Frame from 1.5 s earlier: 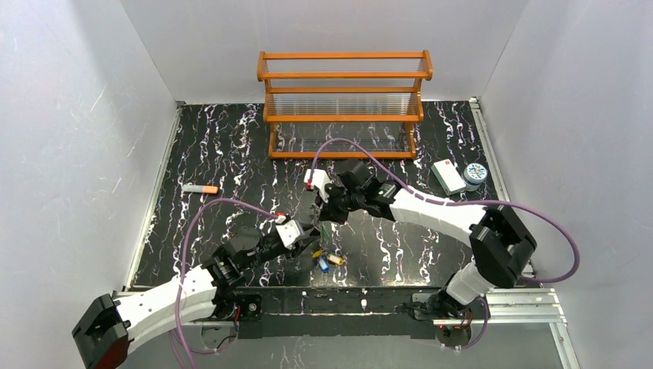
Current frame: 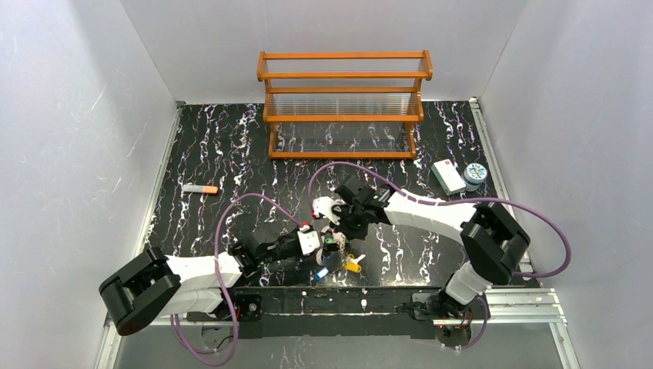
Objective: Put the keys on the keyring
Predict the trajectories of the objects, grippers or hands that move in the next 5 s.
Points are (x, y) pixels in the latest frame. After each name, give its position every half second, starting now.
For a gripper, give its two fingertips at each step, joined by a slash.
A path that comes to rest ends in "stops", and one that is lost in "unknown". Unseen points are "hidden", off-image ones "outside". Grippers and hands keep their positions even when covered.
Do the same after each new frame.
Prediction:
robot's left gripper: (326, 235)/(328, 243) (331, 241)/(332, 247) stops

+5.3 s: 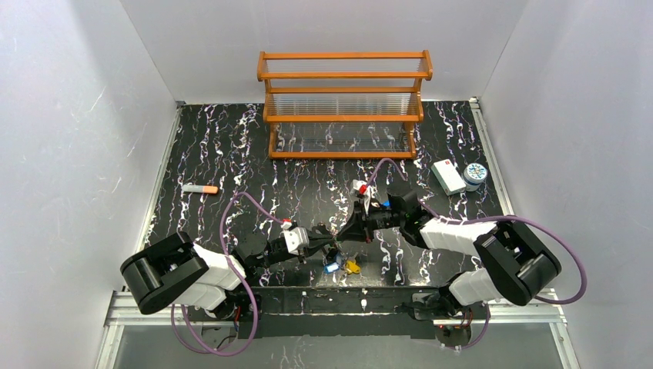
blue-tagged key: (332, 268) (332, 268) (332, 267) (332, 267) (332, 267) (332, 267) (331, 268) (330, 269) (326, 275) (322, 277) (319, 280)
robot's left gripper: (334, 237)/(335, 239) (334, 237)/(335, 239) (334, 237)/(335, 238) (334, 237)/(334, 239) (334, 237)/(334, 239) (334, 237)/(334, 239) (333, 236)/(334, 238) (323, 225)/(327, 234) (323, 225)/(327, 233) (334, 239)/(335, 246) (339, 243)/(340, 247)

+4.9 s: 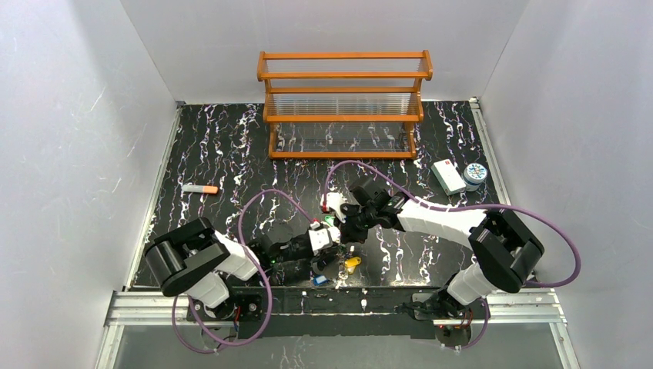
green-tagged key: (329, 219) (329, 220) (329, 221) (329, 221) (329, 222) (333, 231) (340, 250) (341, 250) (341, 250) (341, 250) hidden

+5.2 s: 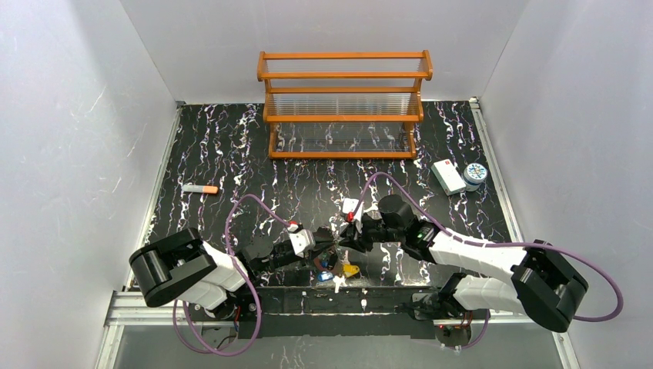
green-tagged key: hidden hidden hidden hidden (340, 248) (340, 248) hidden hidden hidden (345, 244) (354, 248)
light green-tagged key: hidden hidden hidden hidden hidden hidden hidden hidden hidden (329, 257) (326, 229)
robot's left gripper: (335, 241)/(335, 243) (335, 241)/(335, 243) (335, 241)/(335, 243) (335, 241)/(335, 243) (335, 241)/(335, 243) (335, 241)/(335, 242) (335, 240)/(335, 242) (335, 240)/(335, 242) (334, 240)/(335, 242) (320, 228)/(326, 238) (331, 238)/(334, 246)

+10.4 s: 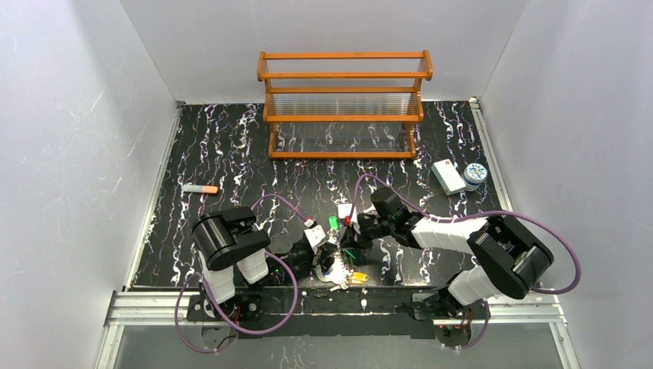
metal keyring: (334, 264) (332, 261) (330, 257) (329, 254) (330, 257) (331, 261) (332, 264) (330, 263) (328, 260) (328, 253) (330, 248)
robot's left gripper: (338, 247)/(339, 248) (338, 247)/(339, 248) (337, 246)/(338, 248) (326, 232)/(330, 240) (334, 232)/(337, 242) (339, 243)/(340, 247) (335, 243)/(336, 246) (338, 245)/(338, 246) (333, 239)/(334, 240) stops
robot's right gripper: (339, 245)/(339, 243) (340, 250)/(340, 247) (340, 248)/(340, 248) (338, 240)/(338, 240) (337, 245)/(337, 245) (338, 246)/(338, 246) (337, 247)/(337, 247) (338, 246)/(338, 246) (333, 233)/(335, 220) (342, 236)/(344, 226) (339, 243)/(339, 236)

